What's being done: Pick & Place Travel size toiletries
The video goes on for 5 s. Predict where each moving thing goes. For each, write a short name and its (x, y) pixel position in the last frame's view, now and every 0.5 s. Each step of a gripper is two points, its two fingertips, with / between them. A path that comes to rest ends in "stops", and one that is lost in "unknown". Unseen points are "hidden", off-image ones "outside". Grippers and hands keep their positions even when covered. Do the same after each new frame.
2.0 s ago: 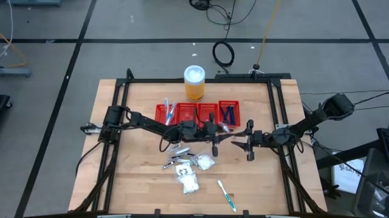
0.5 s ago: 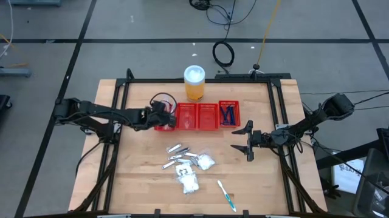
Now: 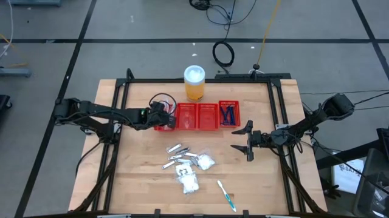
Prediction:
teal and white toothbrush: (227, 196) (227, 196) (227, 196) (227, 196) (227, 196) (229, 195) (234, 194) (236, 193) hidden hidden hidden
robot's left gripper: (168, 114)/(170, 115) (160, 113)/(167, 115) (170, 106)/(178, 110) (183, 106)/(189, 112) stops
robot's right gripper: (230, 145)/(231, 133) (230, 145)/(231, 134) (229, 156)/(228, 144) (225, 179)/(223, 167) (220, 190)/(221, 178) (226, 182)/(227, 173) (231, 176)/(232, 170) (232, 172)/(233, 168) (235, 181)/(237, 176) (237, 178)/(239, 175) (231, 169)/(231, 168)

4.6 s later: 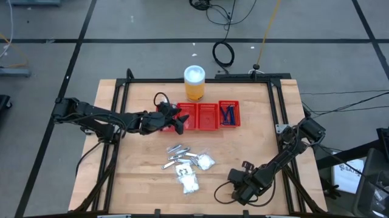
teal and white toothbrush: hidden hidden (235, 139) (235, 138) (235, 137) (235, 138) (234, 139) (234, 138) (233, 137) (214, 129) (189, 120)
robot's left gripper: (183, 109)/(189, 115) (183, 108)/(189, 115) (199, 114)/(204, 123) (220, 128)/(222, 139) (234, 134)/(235, 146) (236, 134)/(237, 145) (236, 136)/(237, 146) (237, 141)/(237, 142) (236, 139)/(236, 140) (223, 134)/(223, 135) (193, 119)/(193, 120)
robot's right gripper: (238, 177)/(238, 175) (229, 163)/(229, 162) (231, 134)/(231, 133) (233, 133)/(233, 132) (233, 135)/(233, 135) (233, 137)/(233, 136) (232, 138)/(232, 138) (232, 139)/(232, 138) (233, 144)/(232, 136) (236, 146)/(235, 134) (237, 146)/(235, 134)

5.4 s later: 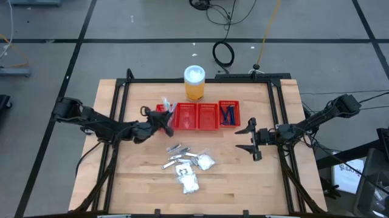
teal and white toothbrush: (169, 113) (161, 110) (160, 113) stops
robot's left gripper: (172, 111)/(173, 112) (165, 108)/(166, 108) (162, 115)/(163, 115) (163, 117)/(164, 117) (161, 116)/(165, 117) (165, 110)/(171, 114) (175, 118)/(178, 125) stops
robot's right gripper: (236, 144)/(235, 133) (235, 144)/(234, 133) (235, 144)/(234, 133) (235, 144)/(234, 133) (235, 144)/(234, 133) (235, 144)/(234, 133) (235, 145)/(234, 133) (234, 145)/(233, 134) (220, 159)/(218, 148) (212, 166)/(209, 156) (213, 167)/(211, 160)

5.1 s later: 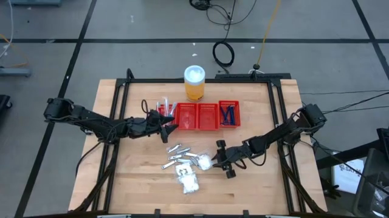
small bag of cotton balls: (204, 161) (204, 161) (204, 160) (204, 153) (206, 136) (210, 118) (210, 115) (209, 120) stops
robot's left gripper: (176, 118)/(179, 125) (176, 118)/(179, 124) (176, 118)/(179, 124) (176, 118)/(179, 124) (176, 118)/(179, 125) (176, 118)/(179, 125) (176, 118)/(179, 125) (176, 118)/(179, 125) (180, 132)/(182, 139) (187, 154)/(190, 164) (186, 162)/(189, 172)
robot's right gripper: (212, 166)/(211, 160) (213, 163)/(212, 161) (211, 160)/(211, 160) (210, 151)/(210, 151) (209, 123)/(209, 123) (215, 111)/(215, 111) (214, 112)/(214, 112) (210, 122)/(212, 114) (222, 163)/(217, 153) stops

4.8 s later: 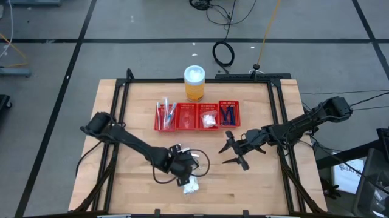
labelled bag of cotton balls: (184, 170) hidden (188, 170) (189, 153) (194, 137) (205, 137) (209, 137) (212, 136) (211, 128) (210, 119) (210, 115)
robot's left gripper: (187, 161)/(189, 170) (186, 163)/(188, 171) (188, 166)/(188, 167) (190, 156)/(190, 156) (193, 133)/(193, 133) (207, 137)/(207, 137) (212, 137)/(212, 137) (214, 136)/(215, 136) (210, 128)/(214, 137) (198, 121)/(205, 131) (197, 118)/(203, 127)
robot's right gripper: (222, 162)/(218, 153) (222, 162)/(218, 153) (222, 162)/(218, 153) (222, 161)/(219, 152) (219, 146)/(219, 137) (216, 144)/(216, 135) (213, 141)/(213, 132) (214, 139)/(214, 136) (214, 139)/(214, 138) (215, 115)/(215, 115) (214, 116)/(214, 114)

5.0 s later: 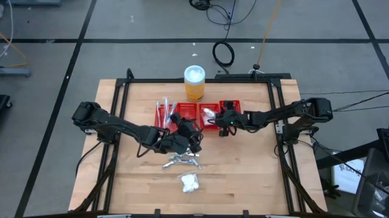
clear bag of cotton balls: (189, 182) (189, 182) (189, 182) (189, 182) (189, 182) (189, 182) (189, 182) (189, 182) (190, 180) (194, 175) (207, 175)
robot's left gripper: (197, 118)/(203, 127) (197, 119)/(203, 127) (197, 119)/(203, 127) (197, 119)/(203, 128) (197, 119)/(203, 127) (196, 119)/(202, 128) (201, 151)/(202, 162) (194, 178)/(193, 188) (191, 175)/(191, 183) (194, 176)/(194, 177) (206, 179)/(206, 179)
robot's right gripper: (214, 116)/(214, 114) (214, 121)/(215, 114) (214, 111)/(218, 102) (207, 112)/(210, 104) (202, 116)/(204, 110) (205, 113)/(206, 109) (211, 128)/(211, 122) (223, 142)/(221, 137) (223, 143)/(222, 138) (223, 144)/(222, 138) (228, 147)/(226, 142)

